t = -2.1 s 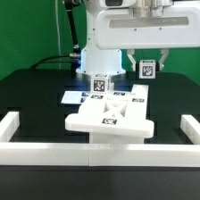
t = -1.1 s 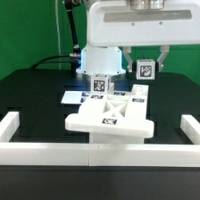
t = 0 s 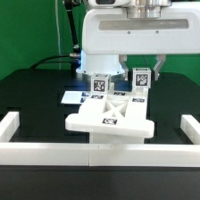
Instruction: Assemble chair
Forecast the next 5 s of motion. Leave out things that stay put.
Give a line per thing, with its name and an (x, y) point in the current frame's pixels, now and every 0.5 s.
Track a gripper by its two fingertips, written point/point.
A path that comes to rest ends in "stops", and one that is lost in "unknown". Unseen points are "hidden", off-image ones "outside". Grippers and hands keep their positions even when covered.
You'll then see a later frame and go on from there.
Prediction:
white cube nut with tags: (142, 78) (141, 81) (140, 83) stops
white chair assembly: (113, 110) (115, 110) (116, 110) (116, 110) (116, 110) (116, 110) stops
gripper: (133, 80)/(149, 80) (132, 83)/(148, 83) (132, 85)/(148, 85) (132, 85)/(148, 85) (132, 85)/(148, 85) (133, 84)/(148, 86) (135, 84)/(148, 86) (136, 83)/(150, 87) (127, 82)/(159, 87) (123, 84)/(159, 86) (122, 85)/(158, 85)

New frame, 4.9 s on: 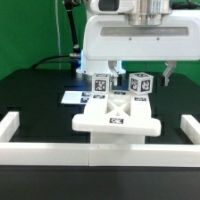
white cube nut with tags: (141, 83) (141, 83) (140, 83) (140, 83) (139, 83) (140, 83) (141, 84) (144, 84) (145, 84) stops
gripper: (122, 85)/(159, 85) (122, 86)/(155, 84) (131, 85)/(146, 84) (131, 85)/(147, 85) (132, 84)/(147, 86) (134, 84)/(148, 86) (138, 85)/(149, 88) (143, 85)/(150, 89) (139, 84)/(156, 91) (134, 84)/(164, 90) (131, 86)/(167, 89)

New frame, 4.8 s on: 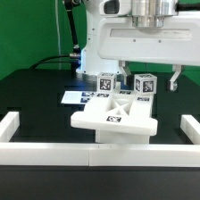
gripper: (133, 85)/(167, 89) (130, 86)/(167, 88) (128, 87)/(164, 87) (138, 87)/(153, 87) (138, 87)/(153, 87) (139, 87)/(153, 88) (141, 87)/(153, 89) (144, 87)/(153, 89) (136, 85)/(162, 91) (134, 86)/(168, 90) (131, 87)/(168, 89)

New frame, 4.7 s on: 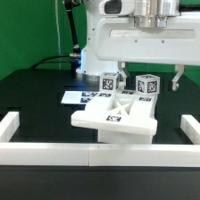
white cube nut with tags: (148, 85) (148, 85) (148, 85) (146, 85) (146, 85) (146, 85) (147, 86) (150, 86) (152, 86) stops
gripper: (132, 86)/(168, 89) (130, 87)/(167, 88) (128, 88)/(163, 87) (138, 88)/(153, 88) (138, 87)/(153, 88) (139, 88)/(153, 89) (143, 87)/(153, 90) (146, 87)/(153, 90) (149, 87)/(154, 90) (141, 85)/(163, 92) (139, 86)/(171, 91)

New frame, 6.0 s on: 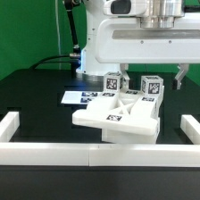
gripper: (134, 88)/(171, 88) (136, 89)/(166, 88) (144, 88)/(159, 88) (144, 88)/(159, 89) (146, 87)/(159, 90) (150, 87)/(160, 90) (152, 87)/(159, 90) (144, 85)/(168, 92) (141, 86)/(175, 90) (138, 87)/(175, 89) (136, 88)/(173, 88)

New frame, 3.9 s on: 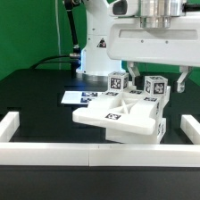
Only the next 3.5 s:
white chair assembly: (125, 108) (125, 108) (125, 108) (124, 109) (124, 108) (126, 108) (130, 108) (132, 107)
gripper: (142, 86)/(174, 91) (138, 87)/(175, 89) (137, 88)/(174, 88) (146, 88)/(163, 88) (146, 88)/(162, 89) (147, 88)/(162, 90) (150, 88)/(162, 90) (144, 86)/(170, 92)

